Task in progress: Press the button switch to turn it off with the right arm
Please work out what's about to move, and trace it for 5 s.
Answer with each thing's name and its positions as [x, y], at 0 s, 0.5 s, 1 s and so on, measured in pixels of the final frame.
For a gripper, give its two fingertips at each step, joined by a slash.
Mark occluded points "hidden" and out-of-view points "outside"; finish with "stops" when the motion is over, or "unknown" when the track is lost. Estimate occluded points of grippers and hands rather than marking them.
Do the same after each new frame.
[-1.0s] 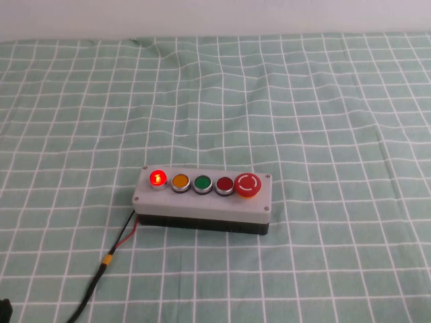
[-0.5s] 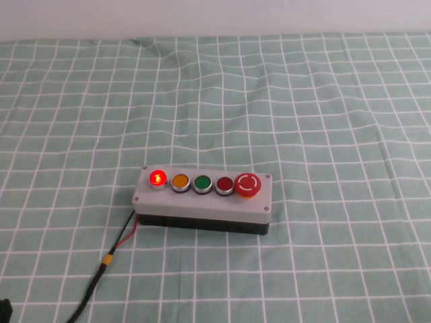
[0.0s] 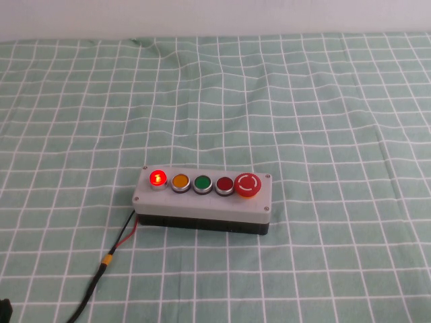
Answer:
robot's right gripper: outside outside outside outside outside outside [323, 98]/[323, 98] [181, 119]/[181, 119] [155, 157]/[155, 157] [158, 169]/[158, 169] [153, 83]/[153, 83]

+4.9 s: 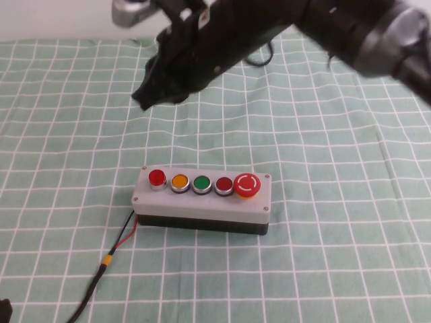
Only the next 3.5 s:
robot's right gripper: [141, 97]/[141, 97] [244, 5]/[244, 5] [386, 130]/[386, 130] [428, 213]/[428, 213] outside outside outside outside

